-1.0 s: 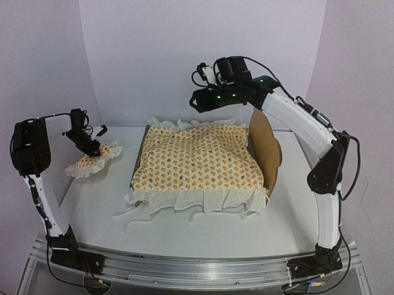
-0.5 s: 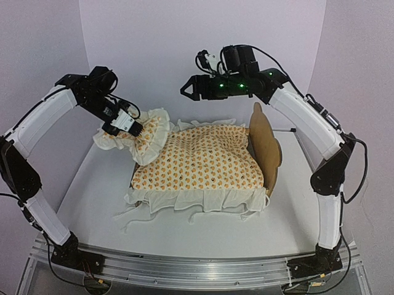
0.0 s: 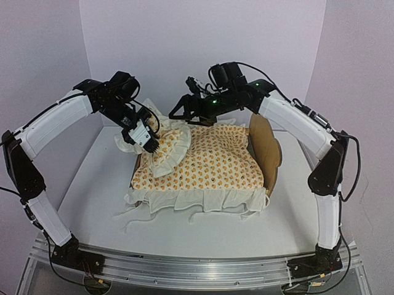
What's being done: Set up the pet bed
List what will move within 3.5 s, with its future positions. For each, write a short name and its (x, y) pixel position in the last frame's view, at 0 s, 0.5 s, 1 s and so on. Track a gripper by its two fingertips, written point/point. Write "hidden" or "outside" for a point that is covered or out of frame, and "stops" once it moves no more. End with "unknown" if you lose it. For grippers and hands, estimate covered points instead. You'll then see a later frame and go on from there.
small ruffled patterned pillow: (158, 141) (161, 142) (207, 135) (237, 123) (234, 125) (240, 141) (241, 145) (241, 145)
robot's left gripper: (160, 140)/(159, 141) (162, 138)/(161, 139) (174, 114)/(159, 137) (169, 118)/(156, 142) (167, 119)/(154, 143) (160, 120)/(153, 143) (136, 133)/(143, 147) (141, 143)/(148, 151)
robot's right gripper: (170, 117)/(186, 123) (170, 136)/(170, 136) (228, 112)/(228, 113) (232, 117)/(232, 118) (244, 125)/(245, 126) (234, 106)/(253, 108) (234, 139)/(247, 138) (232, 138)/(248, 137)

